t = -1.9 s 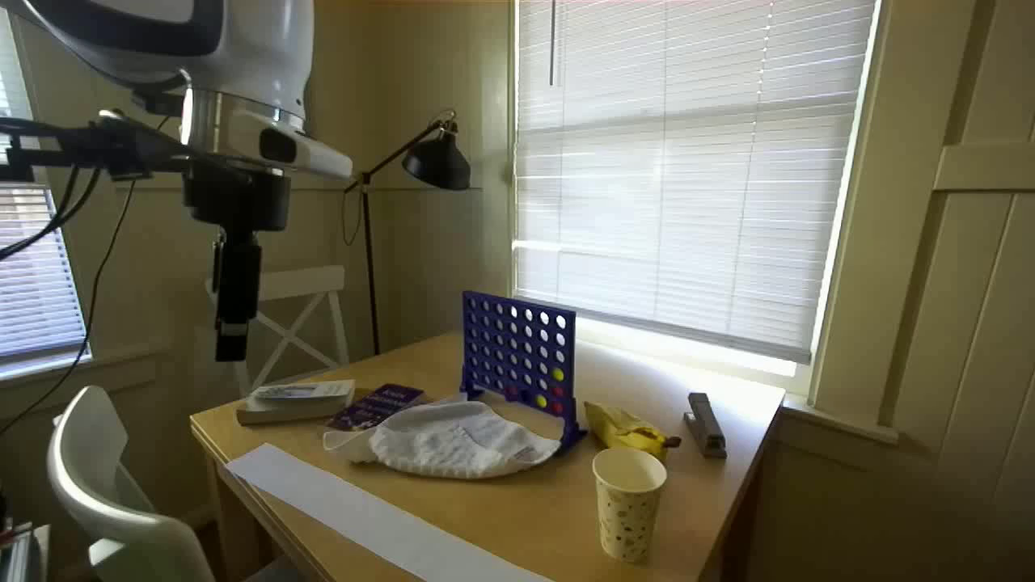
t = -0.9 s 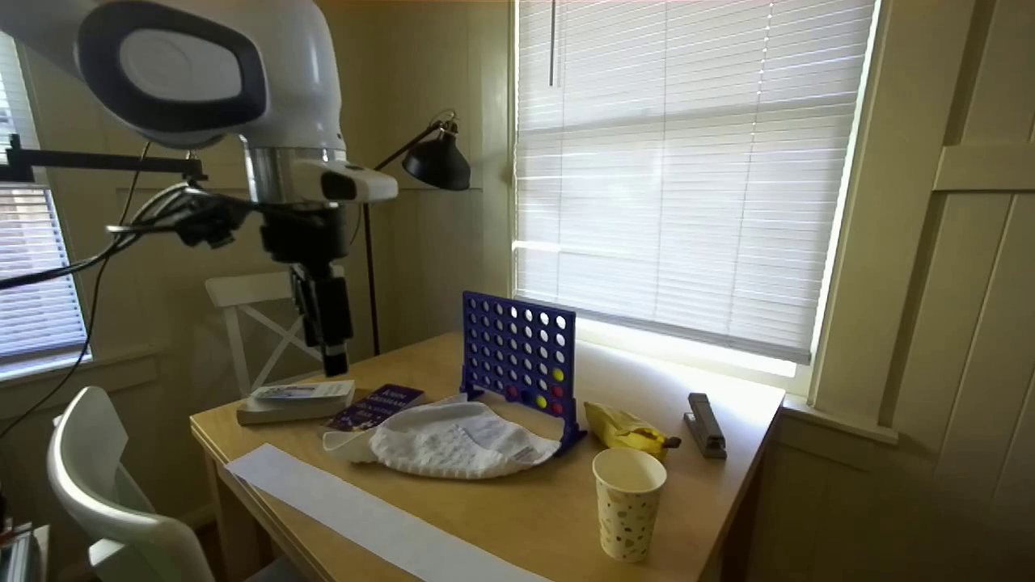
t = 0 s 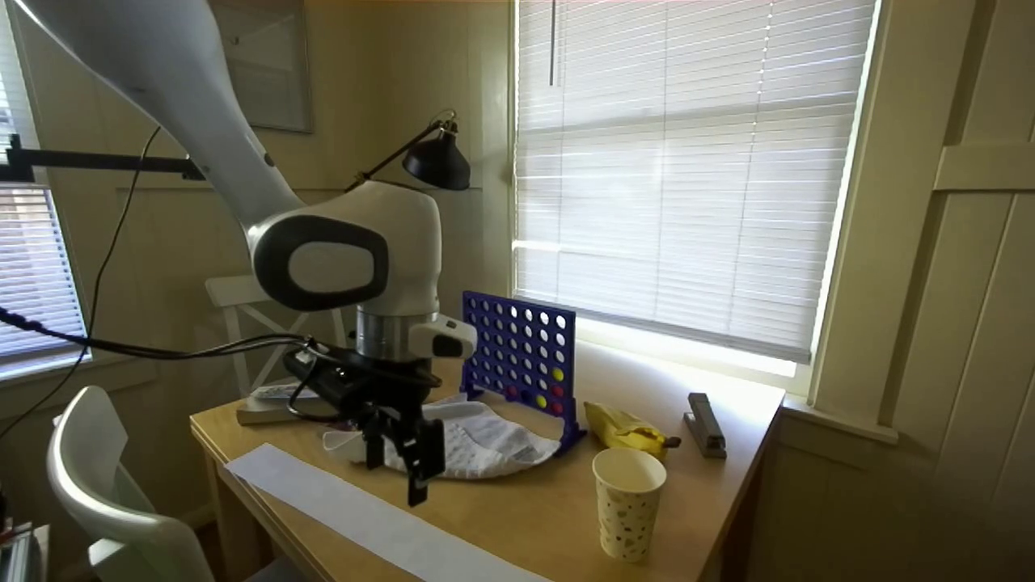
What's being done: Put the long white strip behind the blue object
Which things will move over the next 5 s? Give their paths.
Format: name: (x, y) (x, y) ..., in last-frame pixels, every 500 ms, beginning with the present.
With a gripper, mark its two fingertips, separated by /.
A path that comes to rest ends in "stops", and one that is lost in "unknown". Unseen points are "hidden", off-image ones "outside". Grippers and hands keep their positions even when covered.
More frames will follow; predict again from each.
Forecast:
long white paper strip: (375, 524) (375, 524) (375, 524) (371, 524) (374, 522) (402, 500) (430, 441) (439, 283) (449, 179) (481, 167) (517, 179)
gripper: (417, 502)/(378, 469) (423, 521)/(373, 489) (453, 555)/(401, 526) (454, 572)/(409, 545) (451, 563)/(429, 550) (448, 488)/(447, 488) (456, 376)/(456, 375) (444, 207)/(444, 207) (433, 110)/(432, 110) (476, 117)/(476, 116) (506, 167)/(506, 167)

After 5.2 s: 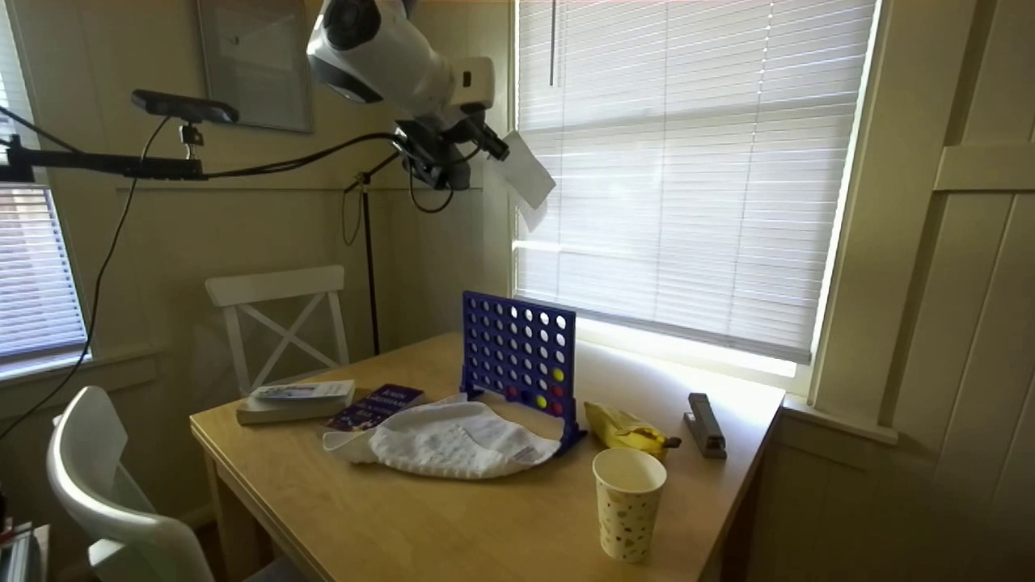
long white paper strip: (526, 179) (551, 213) (581, 252) (586, 286) (587, 320) (599, 394) stops
gripper: (505, 157)/(505, 157) (512, 165)/(512, 164) (540, 202)/(540, 202) (556, 256)/(556, 256) (555, 277)/(555, 277) (550, 284)/(537, 282) (526, 272)/(498, 265) (513, 236)/(488, 219) (526, 250)/(504, 224) (564, 217)/(536, 200) (500, 165)/(468, 168)

